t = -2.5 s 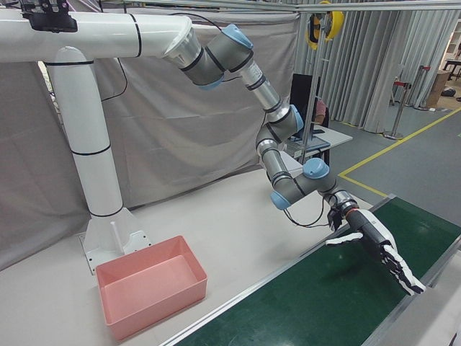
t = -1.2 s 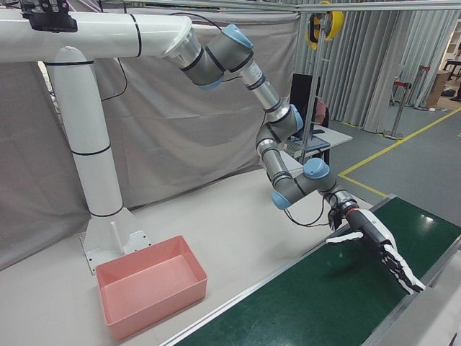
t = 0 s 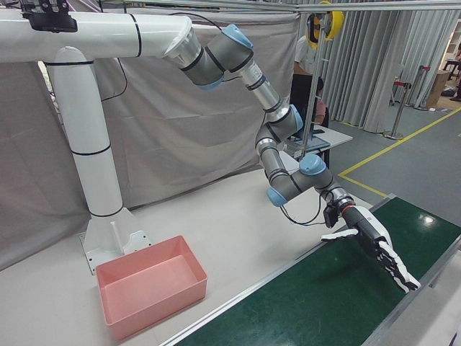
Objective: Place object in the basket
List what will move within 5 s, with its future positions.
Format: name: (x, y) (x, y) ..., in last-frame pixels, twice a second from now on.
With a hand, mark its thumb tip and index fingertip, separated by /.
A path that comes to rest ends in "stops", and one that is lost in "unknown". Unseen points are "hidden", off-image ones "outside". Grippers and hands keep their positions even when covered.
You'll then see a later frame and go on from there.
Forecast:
white paper cup: hidden hidden hidden hidden hidden hidden hidden hidden (271, 345) (278, 345) (288, 345)

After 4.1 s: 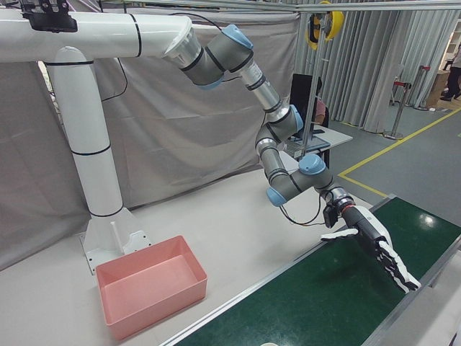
white paper cup: (271, 345) (281, 345) (291, 345) (299, 341) (308, 335) (316, 328) (324, 322) (331, 315) (338, 309) (345, 303) (352, 297)
five-fingered robot hand: (321, 237)/(420, 285) (321, 237)/(421, 285) (321, 237)/(421, 285) (320, 239)/(421, 287) (319, 241)/(420, 290) (318, 244)/(418, 292) (319, 250)/(421, 298) (320, 256)/(423, 304) (321, 261)/(424, 308) (322, 263)/(426, 311) (324, 265)/(427, 313)

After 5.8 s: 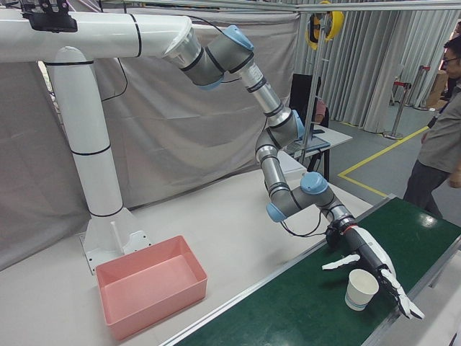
white paper cup: (361, 289) (358, 280) (350, 272) (340, 264) (314, 256) (241, 247) (202, 255) (174, 268) (159, 278) (156, 285) (153, 293)
five-fingered robot hand: (323, 267)/(424, 316) (322, 266)/(377, 293) (315, 260)/(357, 280) (306, 252)/(346, 270) (283, 243)/(318, 260) (216, 227)/(239, 252) (180, 222)/(194, 253) (155, 220)/(159, 258) (155, 210)/(159, 250) (181, 190)/(193, 229) (206, 170)/(227, 208)

